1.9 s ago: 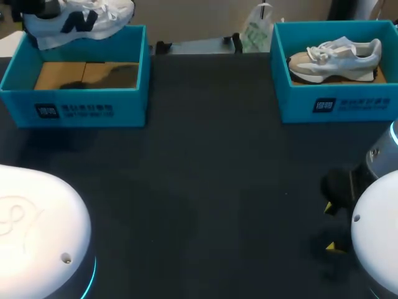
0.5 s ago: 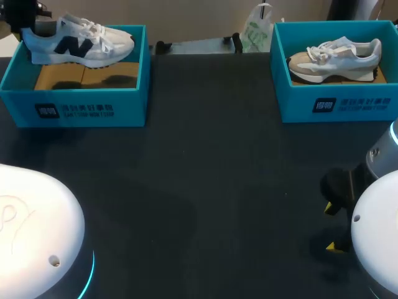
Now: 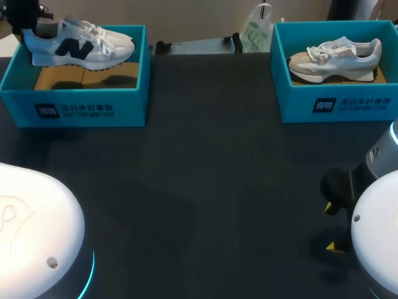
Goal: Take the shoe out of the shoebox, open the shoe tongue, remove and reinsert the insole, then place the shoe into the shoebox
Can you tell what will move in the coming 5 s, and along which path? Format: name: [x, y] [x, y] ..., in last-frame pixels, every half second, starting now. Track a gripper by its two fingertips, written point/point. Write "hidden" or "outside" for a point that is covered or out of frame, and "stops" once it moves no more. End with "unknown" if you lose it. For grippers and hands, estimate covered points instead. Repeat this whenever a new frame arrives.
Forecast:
white sneaker with black N logo: [80, 46] [85, 62] [81, 69] [80, 74] [81, 81] [83, 89] [83, 92] stops
robot's left gripper: [27, 42]/[22, 41] [36, 55]/[31, 54] [30, 65]/[25, 64] [30, 69]/[25, 68] [32, 80]/[27, 79] [37, 90]/[32, 89] [39, 94]/[31, 93] [46, 92]/[28, 90] [44, 76]/[13, 75] [31, 65]/outside [20, 58]/outside

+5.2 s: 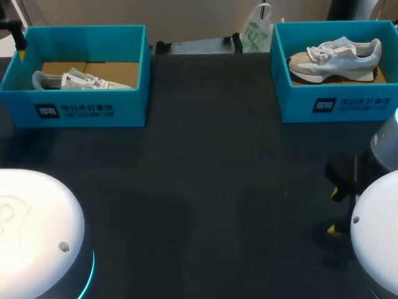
robot's right gripper: [332, 234]/[334, 203] [331, 195]/[345, 172] [333, 179]/[355, 161] [330, 138]/[358, 127] [332, 117]/[362, 107] [330, 100]/[360, 90] [346, 78]/[376, 67] [351, 72]/[380, 63] [364, 61]/[393, 51] [359, 54]/[388, 47] [358, 51]/[387, 43]

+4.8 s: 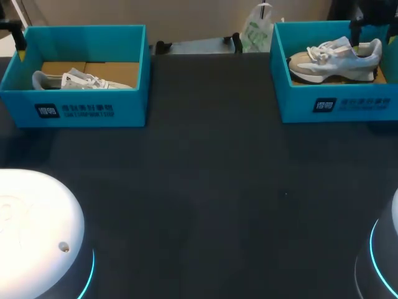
robot's right gripper: [357, 51]/[386, 43] [362, 49]/[391, 41] [363, 47]/[391, 39] [370, 50]/[388, 45] [369, 56]/[388, 51] [364, 59]/[386, 54] [363, 62]/[385, 59] [364, 66]/[381, 64] [363, 67]/[383, 65] [364, 68]/[381, 66] [365, 68]/[378, 67]

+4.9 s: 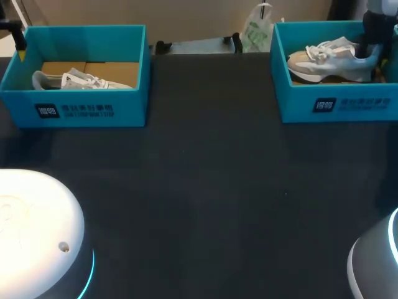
white and beige sneaker: [335, 61] [335, 53] [335, 44] [338, 39] [341, 26] [339, 23] [337, 28] [327, 46] [324, 58] [302, 88] [289, 115]
robot's right gripper: [363, 68]/[379, 67] [370, 63]/[376, 63] [379, 45]/[385, 45] [382, 40]/[388, 40] [393, 22]/outside [389, 17]/[395, 15] [390, 22]/[397, 20] [386, 41]/[394, 40] [381, 59]/[388, 58] [360, 88]/[367, 87] [349, 115]/[356, 114]

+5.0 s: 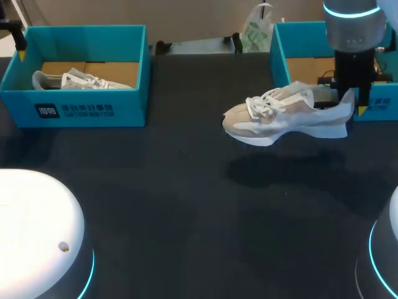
white and beige sneaker: [289, 115] [273, 135] [257, 155] [241, 176] [226, 194] [211, 204] [205, 212] stops
robot's right gripper: [349, 115]/[356, 114] [334, 135]/[341, 134] [311, 160]/[318, 160] [301, 170]/[308, 170] [286, 193]/[293, 194] [270, 199]/[276, 199] [263, 207]/[269, 206] [256, 205]/[276, 204] [254, 189]/[290, 187] [272, 182]/[306, 173] [291, 178]/[318, 166]

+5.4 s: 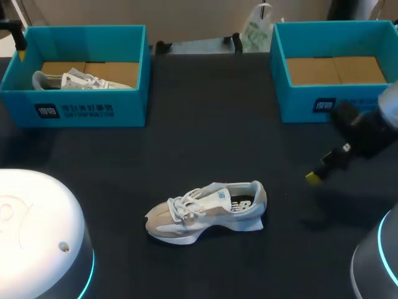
robot's right gripper: [309, 181]/[324, 165] [327, 184]/[326, 161] [332, 188]/[329, 163] [328, 191]/[326, 166] [313, 201]/[307, 175] [300, 207]/[294, 180] [289, 210]/[281, 183] [273, 212]/[265, 186] [267, 214]/[259, 187] [262, 218]/[254, 190] [257, 219]/[250, 191]

